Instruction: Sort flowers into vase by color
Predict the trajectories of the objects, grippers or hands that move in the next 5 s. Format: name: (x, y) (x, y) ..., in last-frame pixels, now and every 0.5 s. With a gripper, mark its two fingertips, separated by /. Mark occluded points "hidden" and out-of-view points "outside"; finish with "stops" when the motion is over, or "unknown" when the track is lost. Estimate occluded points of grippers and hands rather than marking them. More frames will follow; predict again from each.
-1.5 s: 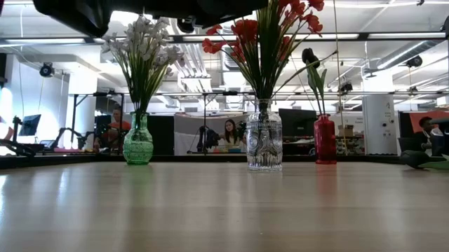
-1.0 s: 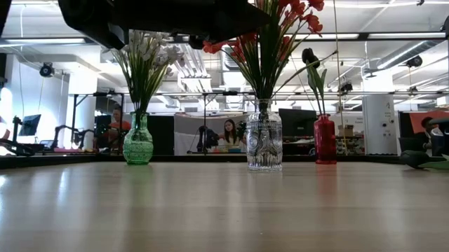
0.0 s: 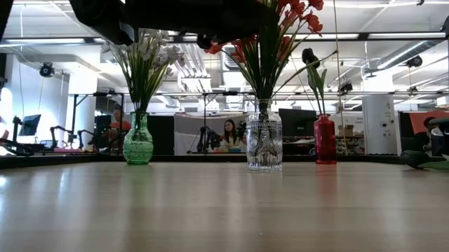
red flower bunch: (268, 56) (266, 57) (263, 59) (261, 60) stops
robot's left gripper: (257, 25)/(272, 15) (257, 28)/(267, 23) (252, 35)/(255, 33) (248, 47)/(249, 47) (246, 48)/(252, 47) (226, 38)/(244, 37) (207, 1)/outside outside outside outside outside
robot's right gripper: outside outside outside outside outside outside (343, 0)/(355, 17) (394, 45)/(407, 50) outside outside outside

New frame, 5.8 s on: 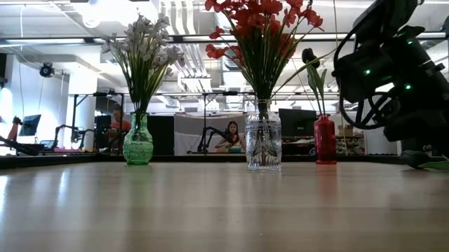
black tulip with green stem: (428, 161) (428, 161) (428, 161) (426, 161) (425, 162) (422, 163) (422, 163) (422, 163) (421, 163) (417, 163) (408, 151)
robot's right gripper: outside outside outside outside (430, 166)/(441, 163) (441, 135)/outside (433, 148)/outside outside outside outside outside

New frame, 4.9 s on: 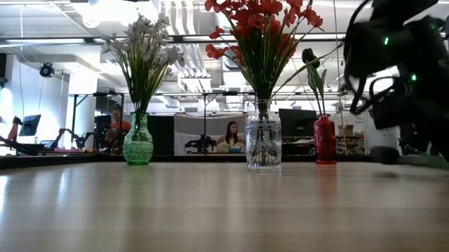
black tulip with green stem: (414, 159) (384, 119) (349, 68) (337, 34) (327, 35) (321, 41) (319, 44) (316, 47) (316, 51) (316, 53) (316, 56)
robot's right gripper: outside (403, 130)/(403, 130) (347, 66)/(347, 66) (334, 29)/(335, 29) (327, 29)/(328, 29) (321, 38)/(321, 38) (312, 41)/(312, 41) (313, 43)/(314, 43) (315, 43)/(315, 43) (314, 45)/(315, 45) (314, 49)/(314, 49)

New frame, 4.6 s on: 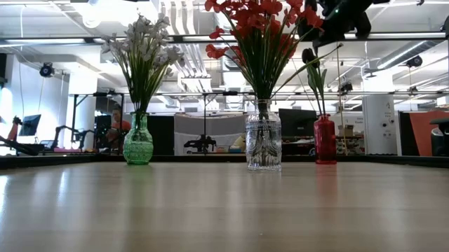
black tulip with green stem: (316, 54) (316, 56) (316, 59) (316, 62) (317, 71) (318, 82) stops
robot's right gripper: (315, 46)/(315, 46) (314, 49)/(314, 49) (315, 52)/(315, 52) (313, 53)/(318, 53) (314, 50)/(328, 49) (312, 38)/(327, 41) (306, 20)/(317, 24) (306, 10)/(315, 15) (306, 9)/(313, 14) outside/(326, 1) outside/(348, 8)

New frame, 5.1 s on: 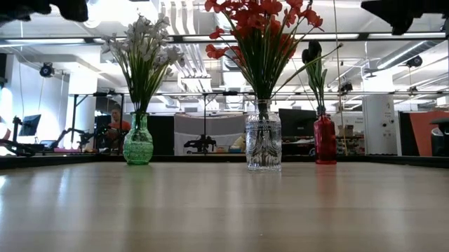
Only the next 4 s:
robot's left gripper: outside (92, 16)/(66, 2) (98, 49)/(73, 40) (98, 54)/(74, 46) (99, 57)/(74, 50) stops
robot's right gripper: outside/(352, 9) (355, 20)/(351, 31) (352, 39)/(348, 45) (350, 45)/(346, 54) stops

